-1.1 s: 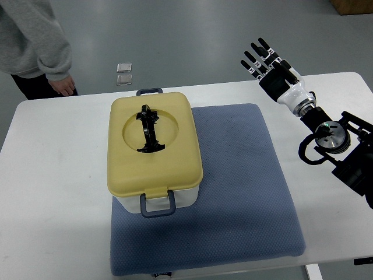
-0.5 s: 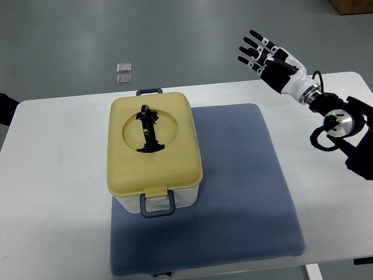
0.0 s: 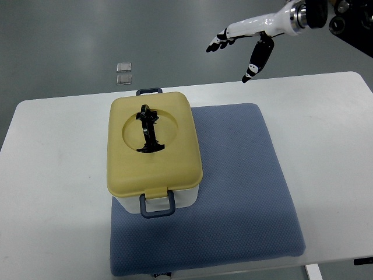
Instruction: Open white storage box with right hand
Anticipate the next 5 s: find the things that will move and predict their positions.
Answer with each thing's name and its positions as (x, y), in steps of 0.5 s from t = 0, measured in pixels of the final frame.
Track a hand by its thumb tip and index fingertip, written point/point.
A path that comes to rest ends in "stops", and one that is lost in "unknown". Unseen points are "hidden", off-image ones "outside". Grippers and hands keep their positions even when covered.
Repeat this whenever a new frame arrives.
yellow box lid: (154, 143) (154, 143) (154, 143) (154, 143) (154, 144) (157, 144) (144, 125) (172, 65) (252, 58) (278, 106) (279, 135)
right robot hand: (244, 82)/(207, 51) (202, 93)/(154, 74) (176, 110)/(125, 92) (162, 123)/(108, 106) (165, 129)/(113, 114) (160, 122)/(140, 124) (152, 91)/(135, 94) (149, 51)/(131, 56) (282, 44)/(263, 44) (291, 77)/(273, 77) (290, 111)/(274, 112)

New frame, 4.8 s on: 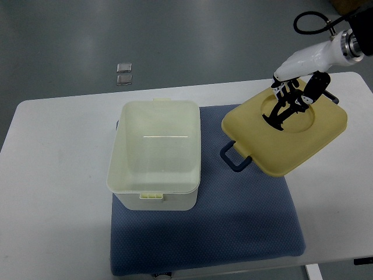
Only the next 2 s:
yellow box lid: (284, 127) (271, 146) (259, 164) (250, 173) (248, 173)
right robot hand: (297, 103)/(281, 104) (281, 122)/(265, 123) (264, 141)/(249, 142) (261, 149)/(230, 138) (257, 86)/(238, 55)

